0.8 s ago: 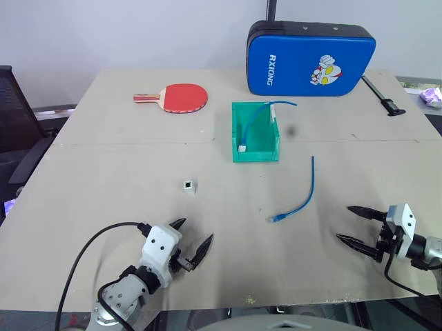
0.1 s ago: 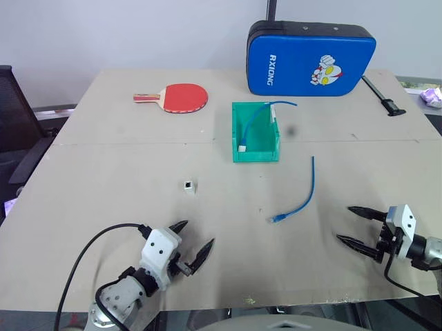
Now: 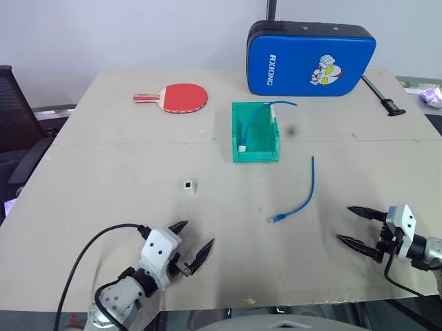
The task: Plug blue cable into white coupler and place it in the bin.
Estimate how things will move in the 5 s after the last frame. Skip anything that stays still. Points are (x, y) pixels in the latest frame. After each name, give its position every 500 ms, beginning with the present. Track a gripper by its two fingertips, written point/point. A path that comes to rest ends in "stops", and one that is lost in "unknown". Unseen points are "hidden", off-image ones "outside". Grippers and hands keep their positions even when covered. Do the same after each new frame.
blue network cable: (306, 199) (306, 199) (302, 201) (297, 202) (293, 191) (294, 190) (294, 190) (291, 188) (310, 163) (323, 144) (326, 138)
left gripper: (188, 221)/(215, 238) (208, 214)/(221, 250) (206, 212)/(215, 251) (204, 211)/(210, 251) (206, 190)/(217, 225) (226, 170)/(232, 201) (246, 169)/(244, 194) (251, 181)/(250, 192) (273, 173)/(273, 177) (291, 161)/(291, 164) (296, 157)/(296, 159)
right gripper: (347, 208)/(336, 235) (305, 197)/(303, 230) (290, 201)/(289, 220) (275, 204)/(274, 208) (278, 184)/(277, 204) (299, 193)/(294, 225) (314, 200)/(302, 231) (318, 197)/(303, 227) (301, 187)/(287, 210) (292, 160)/(283, 171) (296, 139)/(292, 142)

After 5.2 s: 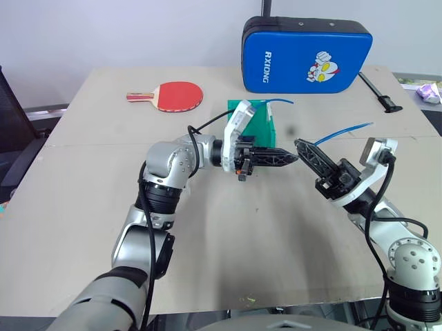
blue network cable: (329, 137) (327, 138) (344, 126) (340, 126) (339, 126) (300, 121) (266, 105) (262, 109) (261, 119) (260, 129) (262, 135)
small white coupler: hidden (182, 190) hidden (186, 188) (184, 188) (209, 167) (227, 159) (227, 163) (231, 172) (235, 181) (239, 184)
left gripper: (298, 157)/(298, 159) (286, 152)/(290, 169) (230, 135)/(252, 156) (171, 188)/(202, 193) (178, 188)/(190, 187) (204, 166)/(215, 168) (224, 154)/(234, 159) (224, 159)/(234, 163) (228, 167)/(238, 171) (232, 175)/(242, 180) (234, 176)/(245, 184)
right gripper: (298, 139)/(294, 141) (298, 140)/(294, 143) (312, 126)/(309, 129) (306, 128)/(302, 132) (305, 129)/(300, 132) (257, 146)/(252, 151) (224, 133)/(220, 138) (225, 140)/(221, 146) (229, 150)/(224, 155) (232, 160)/(228, 164) (236, 164)/(233, 169)

